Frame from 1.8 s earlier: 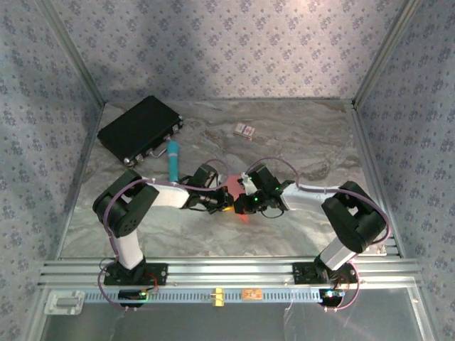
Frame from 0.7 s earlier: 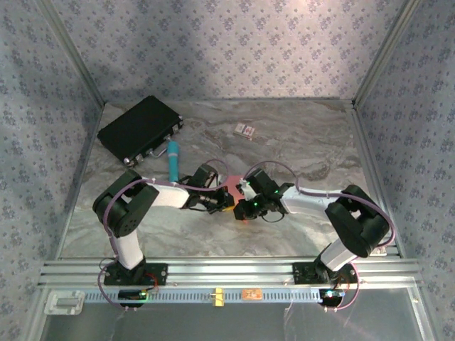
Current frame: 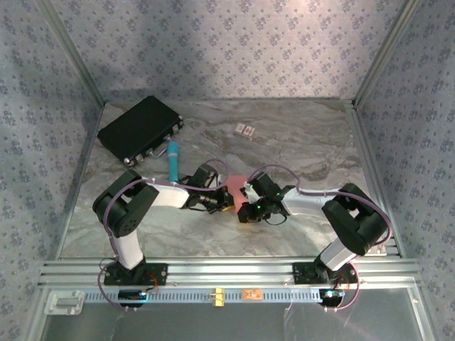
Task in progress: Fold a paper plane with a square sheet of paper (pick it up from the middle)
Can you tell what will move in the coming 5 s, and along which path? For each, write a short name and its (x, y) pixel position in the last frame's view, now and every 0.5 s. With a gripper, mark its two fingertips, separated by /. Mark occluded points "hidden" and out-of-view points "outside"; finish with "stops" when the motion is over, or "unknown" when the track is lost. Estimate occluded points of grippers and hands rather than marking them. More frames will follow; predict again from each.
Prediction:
robot's left gripper: (234, 205)/(234, 205) (234, 205)/(234, 205) (234, 205)/(234, 205) (233, 204)/(233, 204) (233, 204)/(233, 204) (234, 199)/(234, 199) (236, 202)/(236, 202) (227, 196)/(227, 196) (223, 194)/(223, 194) (238, 199)/(238, 199) (237, 204)/(237, 204)
robot's right gripper: (239, 220)/(240, 220) (241, 220)/(242, 220) (245, 222)/(246, 222) (252, 222)/(253, 222) (237, 212)/(238, 212) (242, 215)/(242, 215) stops

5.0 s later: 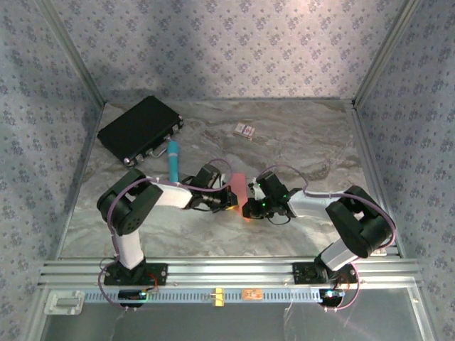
robot's left gripper: (237, 204)/(238, 204) (231, 200)/(231, 199) (222, 197)/(222, 197) (225, 194)/(226, 193) (228, 199)/(228, 199) (228, 199)/(228, 199) (228, 199)/(228, 199) (229, 199)/(229, 199) (230, 199)/(230, 199) (220, 191)/(225, 190) (211, 193)/(218, 191)
robot's right gripper: (244, 214)/(244, 214) (243, 214)/(244, 214) (243, 214)/(244, 214) (244, 214)/(244, 214) (244, 214)/(244, 214) (232, 207)/(232, 207) (240, 214)/(240, 214) (249, 222)/(249, 222) (256, 208)/(260, 208) (254, 206)/(260, 207) (249, 201)/(255, 202)

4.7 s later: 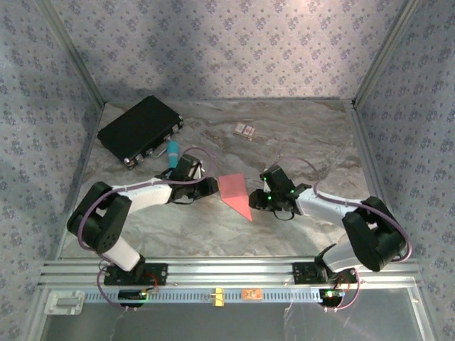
robot's left gripper: (211, 191)/(218, 189) (211, 194)/(218, 191) (212, 193)/(219, 190) (213, 191)/(219, 188) (214, 191)/(221, 187) (216, 191)/(223, 187) (214, 189)/(221, 184) (219, 186)/(226, 181) (226, 181)/(227, 181) (229, 188)/(230, 186) (231, 182)/(234, 180)
robot's right gripper: (251, 203)/(257, 204) (247, 199)/(253, 200) (248, 196)/(254, 198) (245, 191)/(251, 193) (243, 197)/(248, 198) (243, 195)/(245, 195) (247, 195)/(247, 195) (247, 194)/(248, 194) (247, 193)/(252, 194) (250, 194)/(259, 194) (250, 207)/(259, 202)

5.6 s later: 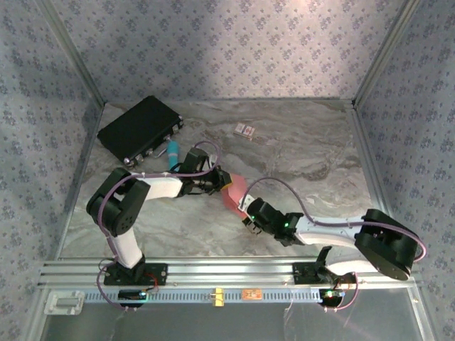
robot's left gripper: (232, 183)/(233, 182) (232, 183)/(233, 182) (232, 183)/(233, 182) (232, 183)/(233, 182) (232, 183)/(233, 182) (232, 182)/(232, 182) (232, 182)/(232, 182) (231, 182)/(232, 182) (230, 182)/(232, 181) (224, 181)/(231, 175) (222, 182)/(229, 177)
robot's right gripper: (246, 217)/(252, 210) (245, 216)/(250, 209) (246, 213)/(250, 207) (245, 212)/(249, 207) (246, 211)/(250, 207) (246, 210)/(250, 206) (247, 209)/(252, 205) (248, 209)/(251, 206) (249, 208)/(249, 208) (248, 208)/(249, 208) (245, 209)/(246, 208)

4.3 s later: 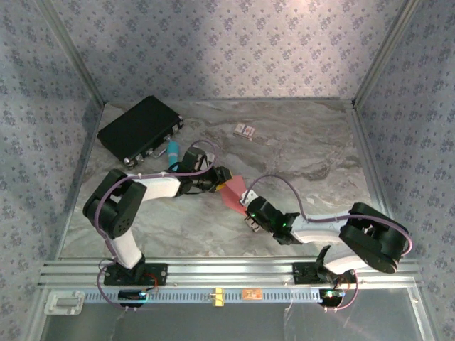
robot's left gripper: (226, 183)/(232, 178) (223, 182)/(230, 176) (222, 182)/(227, 177) (228, 181)/(228, 181) (231, 190)/(231, 190) (230, 190)/(230, 190) (229, 189)/(230, 189) (231, 188)/(232, 187) (232, 189)/(233, 188) stops
robot's right gripper: (249, 208)/(249, 208) (247, 209)/(247, 209) (243, 208)/(244, 208) (239, 207)/(240, 207) (239, 207)/(240, 207) (239, 207)/(239, 207) (239, 207)/(239, 207) (239, 207)/(239, 207) (239, 207)/(239, 207) (239, 207)/(239, 207) (241, 211)/(242, 211)

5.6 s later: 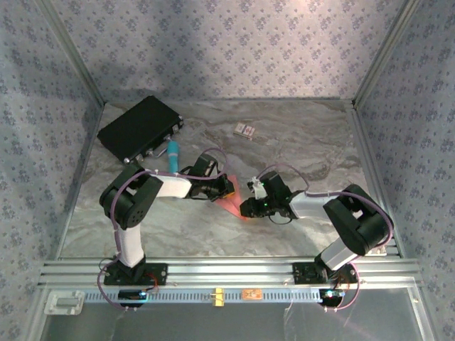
robot's right gripper: (240, 212)/(242, 212) (238, 207)/(242, 208) (238, 206)/(241, 206) (240, 209)/(241, 209) (242, 212)/(243, 212) (244, 216)/(244, 216) (243, 219)/(244, 219) (246, 223)/(246, 223) (249, 227)/(249, 227) (250, 229)/(251, 229) (247, 217)/(248, 217)

